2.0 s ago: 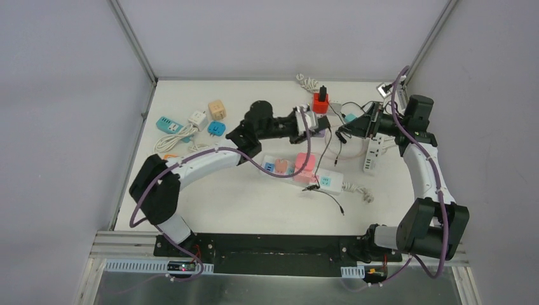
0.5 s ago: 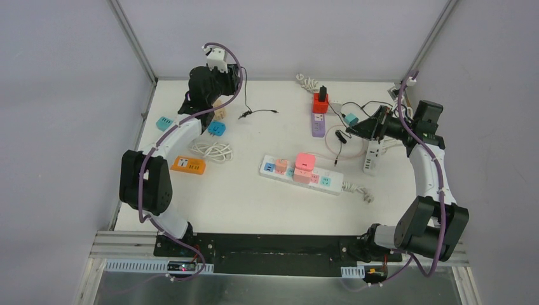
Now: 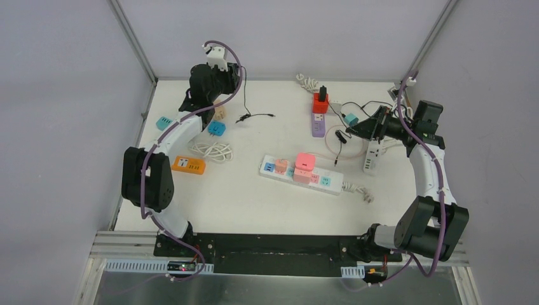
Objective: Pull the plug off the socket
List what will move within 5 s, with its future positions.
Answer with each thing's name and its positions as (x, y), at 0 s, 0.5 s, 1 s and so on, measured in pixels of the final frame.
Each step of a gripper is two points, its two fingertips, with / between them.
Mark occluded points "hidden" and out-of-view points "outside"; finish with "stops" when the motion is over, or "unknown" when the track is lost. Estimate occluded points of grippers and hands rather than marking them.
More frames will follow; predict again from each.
black power adapter: (233, 73) (235, 87) (235, 103) (230, 118) (229, 121) (229, 121) hidden hidden hidden hidden hidden
robot's left gripper: (234, 70)/(240, 72) (235, 83)/(242, 85) (236, 103)/(242, 105) (233, 115)/(239, 118) (229, 115)/(241, 121) (248, 98)/(260, 110) (277, 123)/(276, 143) (284, 125)/(280, 145) stops
robot's right gripper: (347, 129)/(352, 128) (346, 130)/(352, 129) (346, 130)/(351, 131) (346, 131)/(351, 132) (345, 132)/(351, 133) (340, 143)/(348, 135) (314, 163)/(317, 147) (306, 164)/(313, 156) (308, 166)/(311, 159) (306, 169)/(307, 163) (305, 167)/(305, 165)

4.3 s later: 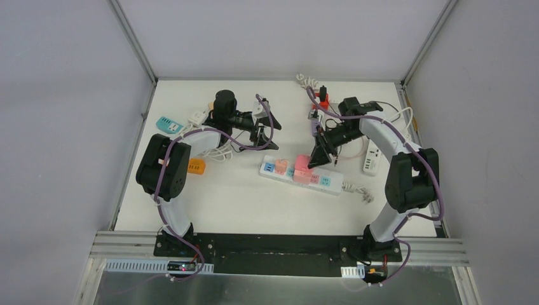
robot's left gripper: (284, 125)/(281, 145) (285, 123)/(282, 144) (284, 149)/(283, 172) (294, 151)/(292, 173) (300, 154)/(298, 177) (304, 157)/(301, 180) (308, 165)/(305, 179) stops

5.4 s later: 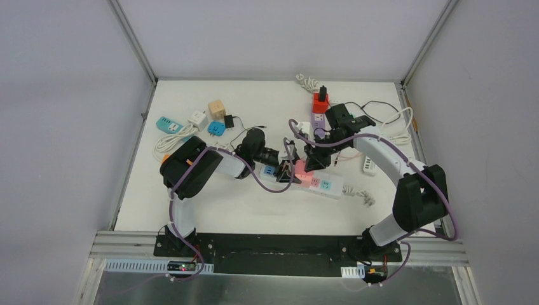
flat pink plug: (304, 168) (306, 166) (304, 169) (305, 168) (306, 166) (305, 168) (311, 165) (317, 162) (313, 161) (307, 165) (300, 171)
robot's left gripper: (308, 164)/(305, 178) (308, 164)/(305, 177) (308, 164)/(305, 177) (308, 165)/(305, 178) (308, 164)/(305, 178) (309, 164)/(307, 177) (309, 165)/(306, 178) (309, 156)/(307, 175) (294, 151)/(297, 173) (292, 154)/(297, 165) (296, 160)/(298, 166)
robot's right gripper: (305, 170)/(305, 168) (306, 169)/(306, 166) (308, 167)/(309, 164) (307, 169)/(307, 166) (306, 170)/(306, 167) (307, 169)/(308, 166) (315, 164)/(315, 161) (319, 165)/(320, 162) (316, 163)/(317, 161) (305, 169)/(305, 167) (301, 172)/(301, 170)

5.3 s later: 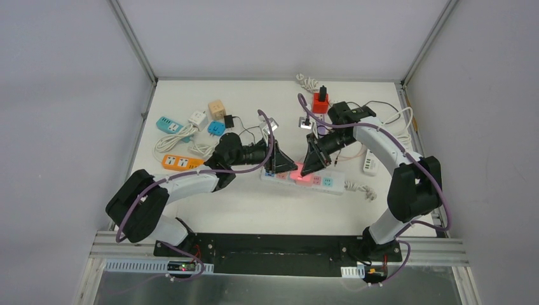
flat pink plug: (300, 173) (302, 176) (294, 169) (278, 146) (256, 116) (237, 113) (225, 120) (227, 126) (227, 132) stops
robot's left gripper: (298, 164)/(299, 167) (300, 169)/(300, 169) (291, 165)/(291, 165) (272, 140)/(272, 141) (249, 110)/(249, 110) (230, 109)/(231, 109) (224, 113)/(224, 113) (226, 118)/(226, 118) (225, 124)/(228, 123) (220, 126)/(231, 120) (220, 119)/(234, 114)
robot's right gripper: (301, 174)/(301, 172) (302, 178)/(302, 171) (308, 177)/(309, 163) (315, 172)/(317, 157) (317, 171)/(320, 155) stops

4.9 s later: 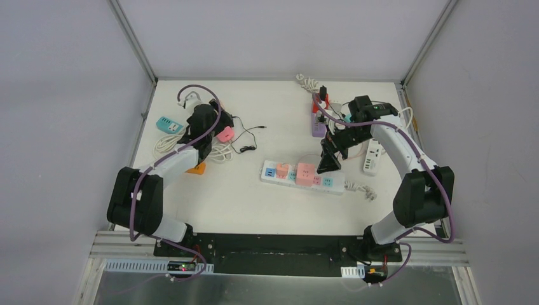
robot's left gripper: (217, 119)/(232, 113) (241, 119)/(255, 120) (254, 120)/(264, 128) (251, 120)/(263, 131) (259, 127)/(267, 139) (260, 125)/(268, 139) (261, 125)/(269, 140) (262, 127)/(269, 144) (259, 128)/(268, 145) (259, 129)/(268, 146) (268, 140)/(273, 159)
robot's right gripper: (318, 171)/(321, 157) (318, 171)/(322, 157) (318, 171)/(321, 157) (318, 172)/(321, 156) (318, 175)/(320, 157) (316, 176)/(318, 158) (314, 177)/(316, 157) (303, 179)/(306, 157) (301, 186)/(303, 164) (302, 183)/(303, 169) (305, 183)/(306, 169)

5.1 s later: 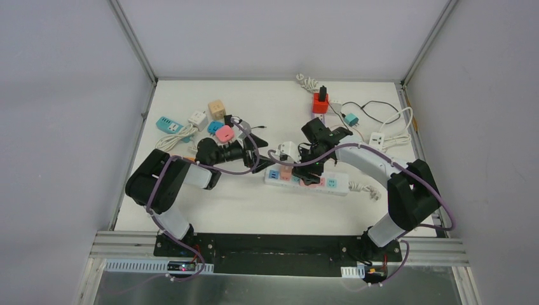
robot's left gripper: (270, 141)/(275, 161) (281, 153)/(282, 176) (285, 164)/(285, 187) (284, 163)/(285, 186) (284, 159)/(285, 182) (281, 158)/(282, 180) (285, 163)/(285, 184) (290, 168)/(289, 187) stops

